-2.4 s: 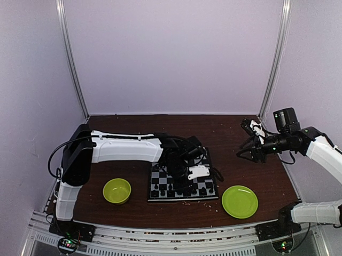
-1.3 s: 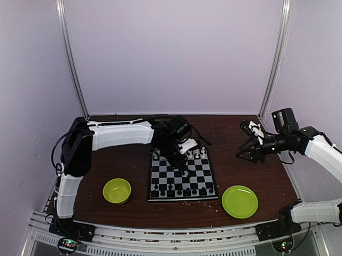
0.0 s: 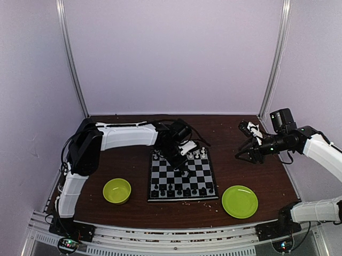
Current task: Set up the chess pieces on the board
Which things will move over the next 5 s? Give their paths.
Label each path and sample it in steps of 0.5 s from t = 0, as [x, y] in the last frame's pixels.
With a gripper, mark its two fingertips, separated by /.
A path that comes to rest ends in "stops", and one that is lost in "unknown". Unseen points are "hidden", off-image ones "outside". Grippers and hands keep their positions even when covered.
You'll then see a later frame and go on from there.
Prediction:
black pawn: [177, 169] [175, 171] [174, 177] [178, 183] [178, 185] stops
black pawn: [183, 172] [183, 172] [183, 172] hidden hidden hidden [183, 172] [183, 172] [183, 172] [184, 178] [186, 185]
left gripper: [176, 170]/[181, 167] [174, 171]/[177, 169] [172, 177]/[176, 174] [177, 180]/[181, 178] [179, 179]/[184, 176] [180, 177]/[187, 174] [180, 170]/[186, 166] [180, 173]/[185, 170] [180, 172]/[184, 170] [183, 177]/[186, 175] [185, 183]/[188, 182]

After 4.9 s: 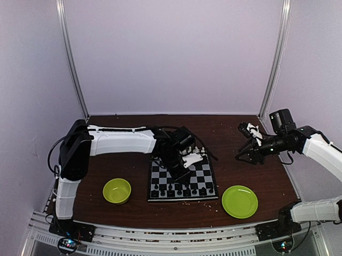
black pawn: hidden hidden hidden hidden [189, 175] [189, 175] [191, 177] [192, 180] [193, 183] [193, 186] [193, 186]
left gripper: [185, 183]/[188, 181] [184, 186]/[187, 184] [183, 183]/[189, 180] [185, 177]/[192, 173] [186, 173]/[193, 170] [187, 175]/[191, 173] [189, 177]/[192, 175] [190, 179]/[194, 177] [191, 182]/[195, 180] [191, 183]/[195, 181] [189, 177]/[196, 175]

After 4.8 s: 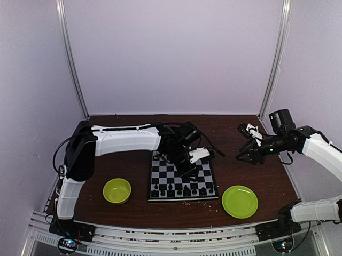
black pawn: hidden hidden hidden hidden hidden [189, 172] [183, 173] [202, 141] [212, 131] [214, 132] [215, 131]
left gripper: [190, 179]/[196, 176] [188, 176]/[195, 174] [186, 175]/[193, 173] [186, 174]/[192, 172] [187, 174]/[191, 172] [187, 173]/[190, 172] [182, 173]/[185, 172] [201, 143]/[201, 140] [211, 133]/[211, 131] [214, 134]/[214, 131] [215, 133]/[215, 130]
right gripper: [236, 158]/[239, 150] [236, 158]/[239, 151] [236, 159]/[239, 151] [236, 159]/[239, 151] [236, 159]/[239, 151] [236, 159]/[239, 151] [235, 148]/[238, 142] [226, 134]/[229, 131] [218, 133]/[219, 130] [215, 132]/[216, 129] [214, 131]/[215, 129]

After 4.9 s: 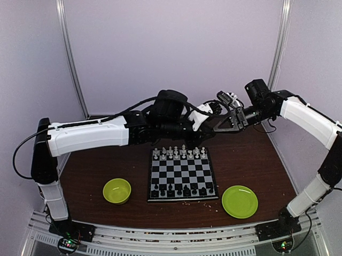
black pawn: [215, 131] [214, 132] [212, 135] [208, 150] [205, 168] [200, 178] [201, 185] stops
left gripper: [215, 133]/[215, 131] [214, 134]/[214, 130] [209, 140]/[208, 135] [164, 127]/[165, 124] [147, 127]/[149, 124] [146, 127]/[148, 124] [146, 127]/[148, 124] [146, 127]/[148, 124] [146, 128]/[148, 125] [136, 127]/[140, 120] [120, 123]/[127, 110]
right gripper: [214, 131]/[215, 129] [213, 132]/[214, 130] [214, 135]/[214, 133] [209, 149]/[210, 147] [203, 168]/[206, 168] [199, 177]/[201, 177] [199, 183]/[203, 183] [199, 184]/[204, 185] [201, 178]/[206, 178] [222, 148]/[229, 153] [254, 109]/[264, 121]

